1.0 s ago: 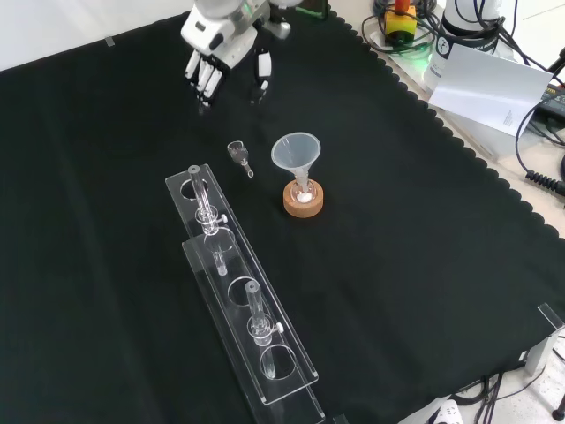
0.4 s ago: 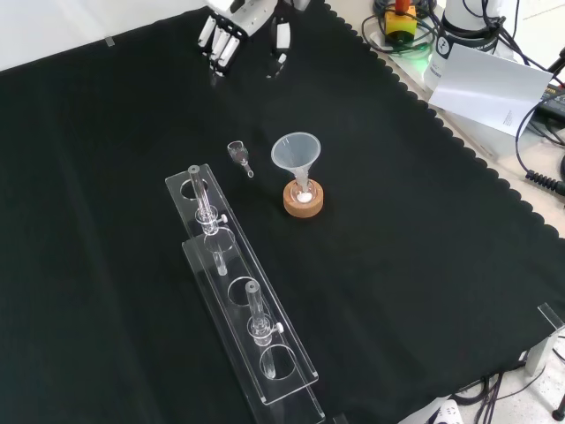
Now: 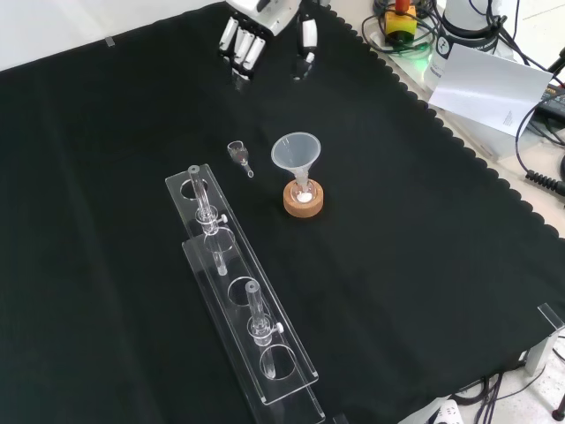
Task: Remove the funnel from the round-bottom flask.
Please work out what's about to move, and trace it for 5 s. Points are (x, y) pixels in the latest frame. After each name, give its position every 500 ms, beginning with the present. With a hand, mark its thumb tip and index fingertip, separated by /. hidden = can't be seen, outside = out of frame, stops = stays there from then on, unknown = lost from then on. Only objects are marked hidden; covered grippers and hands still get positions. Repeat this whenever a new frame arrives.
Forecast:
white five-fingered robot hand: (298, 78)/(240, 87) (320, 92)/(252, 111) (337, 110)/(265, 133) (340, 120)/(269, 146) (335, 129)/(262, 156) (332, 137)/(260, 164) (333, 143)/(263, 171) (332, 148)/(264, 176) (331, 152)/(265, 180) (329, 154)/(267, 183) (325, 155)/(270, 183)

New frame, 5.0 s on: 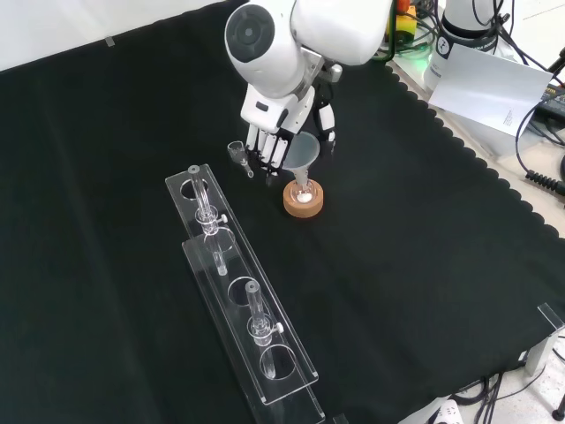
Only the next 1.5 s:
translucent plastic funnel: (296, 157) (296, 147) (295, 128) (294, 113)
white five-fingered robot hand: (325, 155)/(270, 183) (325, 147)/(268, 172) (324, 130)/(264, 153) (323, 117)/(261, 138)

